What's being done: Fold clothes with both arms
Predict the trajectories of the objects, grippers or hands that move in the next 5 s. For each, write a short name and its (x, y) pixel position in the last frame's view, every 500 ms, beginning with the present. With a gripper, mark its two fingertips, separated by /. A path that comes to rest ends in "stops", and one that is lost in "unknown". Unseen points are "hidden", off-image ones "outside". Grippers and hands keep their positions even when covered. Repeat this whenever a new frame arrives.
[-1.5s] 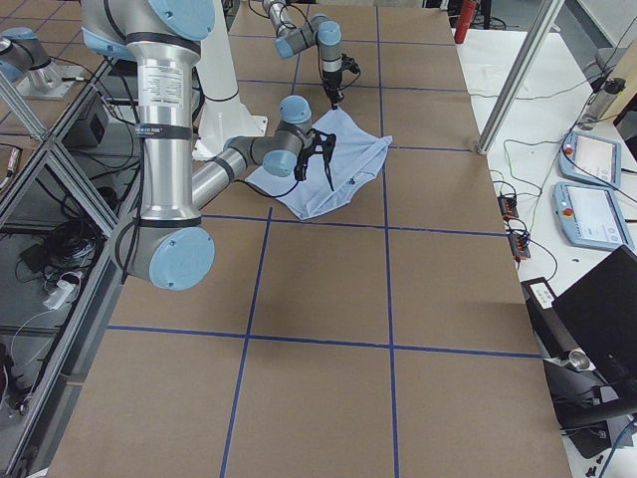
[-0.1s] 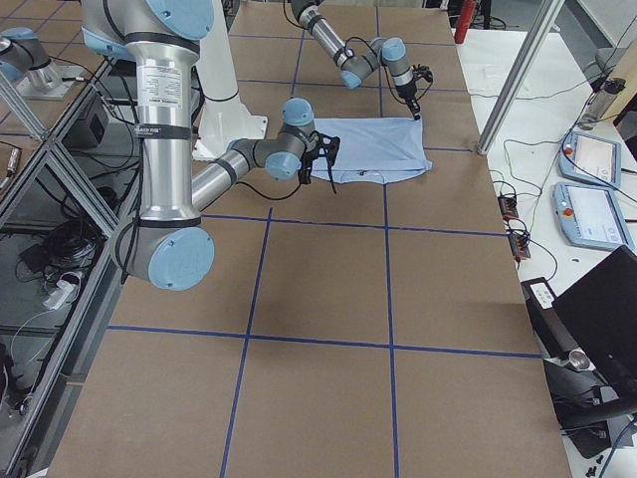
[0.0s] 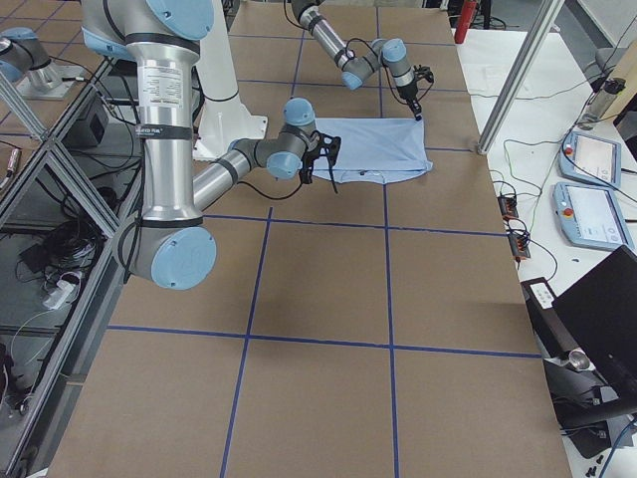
robot's left gripper: (418, 120)/(419, 121) (421, 109)/(426, 115) (407, 90)/(413, 100) (397, 76)/(401, 86) (393, 75)/(398, 85) stops
robot's right gripper: (316, 159)/(310, 181) (324, 160)/(318, 182) (336, 150)/(332, 169) (330, 144)/(332, 160) (316, 137)/(324, 152) (310, 141)/(322, 154) (309, 150)/(318, 159) (312, 154)/(315, 158) (312, 154)/(316, 158) (312, 158)/(316, 162) (312, 160)/(315, 163)

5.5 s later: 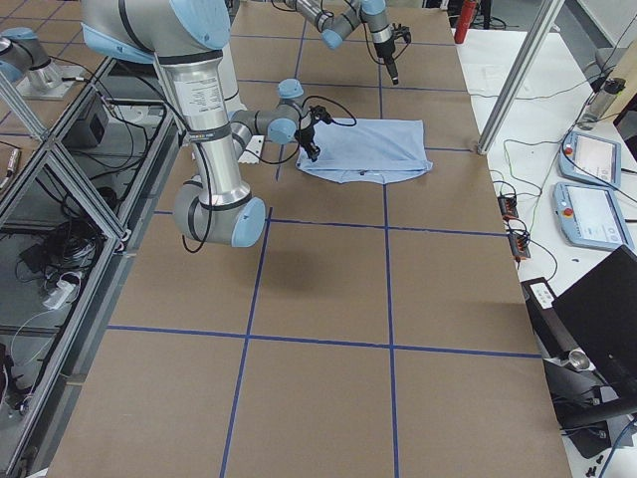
robot's right gripper: (311, 158)/(315, 161) (310, 158)/(313, 162) (310, 160)/(312, 162) (311, 159)/(311, 159) (311, 167)/(312, 167) (309, 173)/(310, 173) (310, 167)/(314, 171) (316, 151)/(325, 163) (321, 155)/(327, 163) (320, 158)/(324, 164) (318, 160)/(322, 164)

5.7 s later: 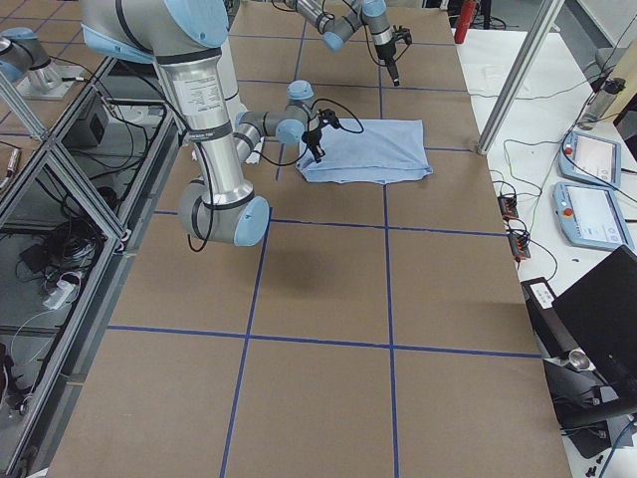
robot's left gripper: (393, 77)/(397, 87) (393, 78)/(397, 87) (393, 78)/(397, 87) (393, 79)/(397, 88) (393, 80)/(397, 89) (363, 93)/(370, 100) (310, 115)/(318, 122) (292, 123)/(301, 132) (289, 127)/(297, 135) (290, 130)/(297, 137) (291, 132)/(295, 137)
robot's right gripper: (319, 162)/(319, 162) (322, 168)/(322, 168) (313, 182)/(313, 182) (319, 176)/(322, 184) (335, 151)/(342, 169) (338, 140)/(340, 159) stops

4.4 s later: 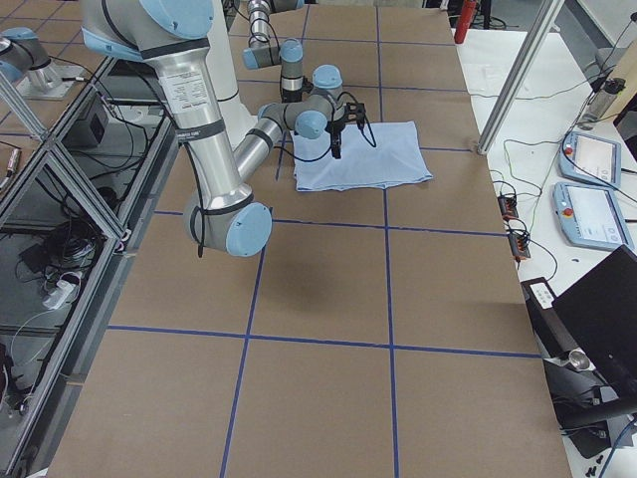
robot's right gripper: (338, 138)/(338, 158) (338, 138)/(338, 158) (338, 139)/(338, 159) (337, 141)/(335, 161) (321, 142)/(314, 160) (307, 151)/(298, 168) (304, 161)/(294, 178) (302, 169)/(292, 185) (301, 173)/(291, 188) (300, 176)/(293, 186) (300, 176)/(299, 177)

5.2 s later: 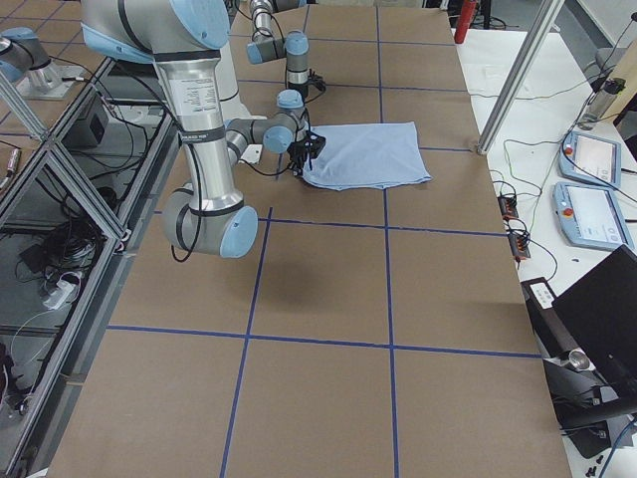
light blue shirt: (361, 155) (354, 153) (347, 150) (344, 150) (345, 150) (347, 150) (350, 151) (356, 152) (362, 152) stops
robot's left gripper: (300, 128)/(300, 128) (299, 125)/(300, 126) (289, 118)/(289, 118) (270, 107)/(270, 107) (290, 105)/(290, 105) (329, 111)/(329, 112) (342, 110)/(343, 110) (370, 115)/(370, 116) (387, 107)/(395, 113) (386, 99)/(395, 107) (381, 87)/(388, 94)
robot's right gripper: (301, 174)/(301, 175) (301, 170)/(301, 170) (289, 155)/(289, 155) (275, 145)/(275, 146) (297, 150)/(296, 151) (330, 149)/(330, 149) (342, 149)/(341, 150) (373, 160)/(372, 161) (404, 157)/(398, 168) (408, 154)/(400, 172) (388, 153)/(381, 170)

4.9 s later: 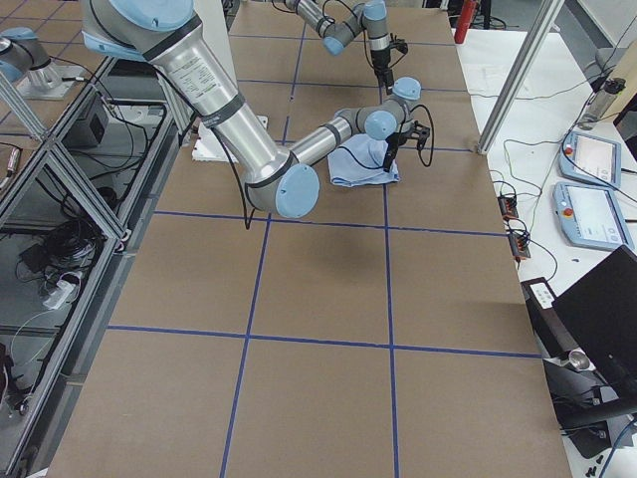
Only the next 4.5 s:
robot's left gripper: (382, 89)/(389, 96) (379, 84)/(386, 90) (378, 82)/(386, 88) (378, 82)/(385, 89) (379, 79)/(385, 85) (388, 50)/(390, 58) (386, 5)/(383, 16) outside outside outside
robot's right gripper: (392, 154)/(385, 171) (379, 156)/(374, 172) (388, 162)/(386, 177) (402, 174)/(402, 189) (420, 180)/(423, 196) (427, 217)/(434, 238) (394, 277)/(403, 308) (354, 304)/(361, 338) (354, 301)/(361, 335) (347, 295)/(350, 330)

